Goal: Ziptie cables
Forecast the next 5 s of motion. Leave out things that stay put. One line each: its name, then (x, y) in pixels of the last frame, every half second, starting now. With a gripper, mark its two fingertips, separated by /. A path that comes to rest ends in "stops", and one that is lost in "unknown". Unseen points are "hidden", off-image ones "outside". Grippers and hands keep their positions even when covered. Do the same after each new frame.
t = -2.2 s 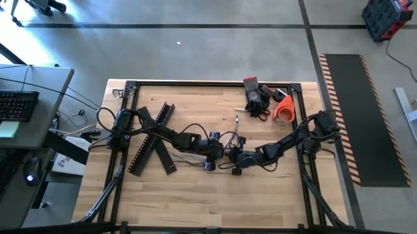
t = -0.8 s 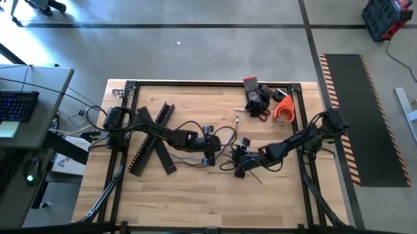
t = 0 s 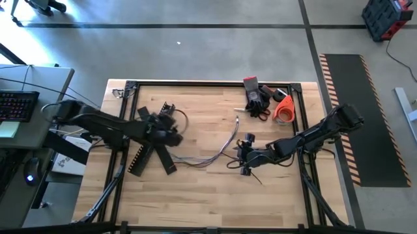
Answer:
black slotted cable duct: (151, 139) (151, 139) (169, 135) (186, 131) (200, 128) stops
bundle of coloured cables: (212, 154) (212, 154) (213, 154) (213, 154) (213, 154) (213, 154) (213, 154) (215, 154) (217, 155) (220, 153) (222, 147)
black zip tie: (242, 165) (242, 165) (242, 165) (242, 166) (242, 166) (242, 166) (242, 166) (239, 171) (236, 177) (234, 178) (234, 170)
robot's left gripper: (174, 122)/(178, 126) (161, 127)/(166, 130) (182, 126)/(182, 126) (211, 130)/(211, 130) (216, 126)/(217, 130) (215, 152)/(215, 158) (212, 149)/(213, 154) (210, 149)/(211, 155) (212, 158)/(212, 164) (221, 157)/(222, 164) (217, 156)/(217, 160)
robot's right gripper: (231, 157)/(232, 149) (231, 157)/(232, 149) (232, 157)/(232, 150) (239, 160)/(239, 152) (242, 153)/(243, 145) (245, 133)/(243, 127) (239, 128)/(237, 121) (243, 133)/(241, 127) (252, 145)/(252, 143) (251, 143)/(251, 143) (259, 134)/(259, 134)

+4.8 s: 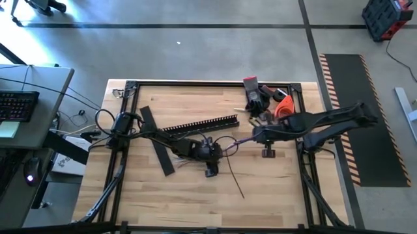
flat black duct cover: (157, 141) (157, 141) (157, 141) (157, 141) (157, 141) (157, 141) (156, 141) (160, 145) (170, 152) (178, 153) (178, 153)
bundle of coloured cables: (222, 150) (223, 142) (214, 136) (206, 129) (201, 125) (201, 127) stops
black zip tie: (233, 174) (235, 164) (225, 157) (214, 150) (207, 146) (206, 146) (203, 148) stops
robot's left gripper: (219, 155)/(220, 161) (202, 153)/(202, 153) (169, 133)/(169, 133) (163, 131)/(163, 131) (161, 126)/(161, 131) (175, 128)/(176, 133) (168, 135)/(171, 140) (153, 157)/(158, 160) (202, 169)/(205, 172) (204, 165)/(206, 170) (192, 167)/(195, 172)
robot's right gripper: (256, 137)/(256, 137) (258, 129)/(258, 129) (236, 118)/(236, 118) (234, 116)/(234, 116) (231, 118)/(231, 118) (235, 122)/(235, 121) (229, 130)/(228, 121) (220, 157)/(219, 147) (229, 162)/(228, 151) (219, 169)/(218, 158) (195, 166)/(194, 152)

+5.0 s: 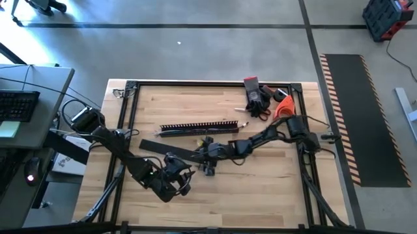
black slotted cable duct: (199, 129) (199, 129) (199, 129) (199, 129) (199, 129) (199, 129) (199, 129) (199, 129) (199, 129) (200, 130) (206, 139)
flat black duct cover: (178, 153) (198, 156) (216, 159) (223, 160) (222, 159) (220, 156) (220, 155) (223, 155) (231, 161) (236, 164) (237, 164)
bundle of coloured cables: (201, 129) (201, 129) (201, 129) (201, 129) (201, 129) (201, 129) (201, 129) (201, 129) (201, 129) (201, 130) (208, 139)
black zip tie: (203, 149) (203, 149) (203, 149) (203, 149) (203, 149) (203, 149) (203, 149) (203, 149) (203, 149) (205, 150) (214, 160)
robot's left gripper: (192, 167)/(195, 172) (191, 167)/(194, 172) (192, 166)/(195, 171) (193, 166)/(195, 171) (192, 167)/(194, 171) (191, 164)/(194, 168) (190, 158)/(193, 163) (182, 139)/(185, 143) (184, 133)/(186, 138) (182, 132)/(184, 136) (189, 147)/(189, 147)
robot's right gripper: (195, 166)/(194, 152) (213, 163)/(213, 154) (244, 169)/(243, 157) (225, 166)/(224, 152) (203, 168)/(201, 153) (201, 163)/(200, 148) (205, 162)/(204, 150) (206, 162)/(205, 153) (217, 170)/(215, 162) (220, 175)/(217, 166) (230, 173)/(226, 164)

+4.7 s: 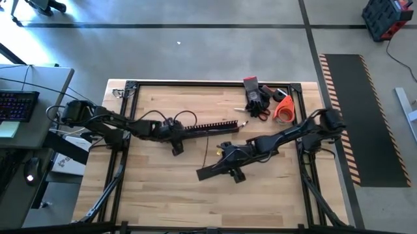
black slotted cable duct: (200, 131) (210, 145) (219, 159) (227, 170) (227, 171) (228, 171) stops
flat black duct cover: (237, 163) (238, 165) (238, 166) (239, 170) (241, 185) (244, 200) (242, 205) (238, 201) (240, 193) (242, 192) (240, 198)
bundle of coloured cables: (202, 131) (212, 144) (221, 158) (229, 169) (230, 170) (230, 171) stops
black zip tie: (207, 150) (218, 166) (230, 182) (240, 194) (239, 194) (239, 194) (238, 194) (238, 194) (239, 194) (241, 196) (242, 197)
robot's left gripper: (185, 137)/(185, 139) (193, 155)/(193, 155) (213, 177)/(213, 177) (202, 175)/(203, 180) (195, 171)/(197, 176) (198, 175)/(200, 181) (215, 192)/(215, 198) (223, 195)/(224, 201) (222, 190)/(223, 195) (220, 198)/(220, 200) (218, 198)/(218, 198)
robot's right gripper: (222, 173)/(218, 164) (235, 174)/(230, 164) (235, 172)/(232, 162) (231, 174)/(228, 164) (228, 186)/(227, 183) (249, 198)/(249, 197) (250, 200)/(248, 193) (244, 189)/(244, 189) (243, 189)/(243, 189) (244, 189)/(244, 189) (252, 198)/(251, 190)

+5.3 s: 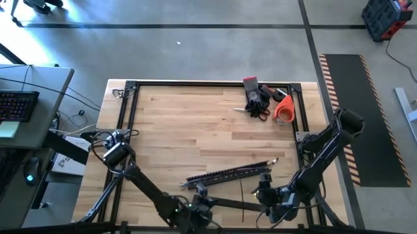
black slotted cable duct: (229, 174) (229, 174) (229, 174) (229, 174) (229, 174) (229, 174) (227, 169) (226, 165) (225, 163) (222, 161) (222, 161)
flat black duct cover: (237, 205) (237, 204) (238, 203) (239, 202) (239, 200) (239, 198) (238, 188) (237, 178) (236, 179) (239, 185) (239, 186)
bundle of coloured cables: (231, 174) (231, 174) (231, 174) (231, 174) (231, 174) (231, 174) (229, 168) (227, 163) (226, 161) (223, 160) (223, 159)
black zip tie: (242, 197) (242, 197) (241, 197) (241, 197) (241, 197) (240, 197) (240, 190) (239, 183) (238, 181) (235, 180) (232, 180)
robot's left gripper: (218, 200)/(218, 200) (220, 199)/(220, 199) (220, 199)/(219, 206) (221, 202)/(221, 212) (223, 198)/(224, 208) (225, 193)/(226, 203) (221, 189)/(224, 199) (214, 187)/(217, 196) (205, 181)/(209, 189) (202, 175)/(207, 182) (205, 175)/(209, 182)
robot's right gripper: (255, 209)/(252, 194) (246, 213)/(244, 198) (243, 211)/(242, 197) (244, 212)/(242, 198) (239, 213)/(236, 199) (240, 203)/(236, 190) (243, 195)/(239, 182) (233, 189)/(232, 175) (232, 189)/(229, 176) (236, 198)/(232, 184) (236, 200)/(229, 187)

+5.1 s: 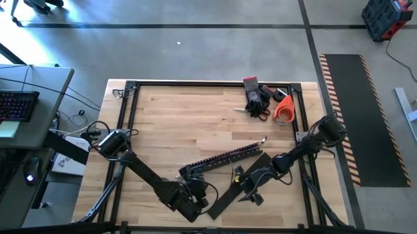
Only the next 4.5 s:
flat black duct cover: (239, 186) (239, 187) (239, 187) (236, 179) (227, 150) (225, 134) (221, 147) (216, 161) (218, 161) (220, 161)
robot's left gripper: (204, 175)/(208, 183) (205, 177)/(209, 185) (206, 176)/(209, 182) (199, 176)/(199, 176) (183, 164)/(183, 164) (176, 163)/(176, 163) (176, 164)/(176, 164) (173, 162)/(173, 162) (182, 163)/(182, 163) (188, 165)/(188, 165)
robot's right gripper: (237, 201)/(229, 188) (235, 201)/(227, 189) (231, 198)/(227, 189) (228, 190)/(224, 180) (217, 155)/(216, 144) (221, 128)/(219, 116) (211, 159)/(208, 150) (204, 167)/(201, 158) stops

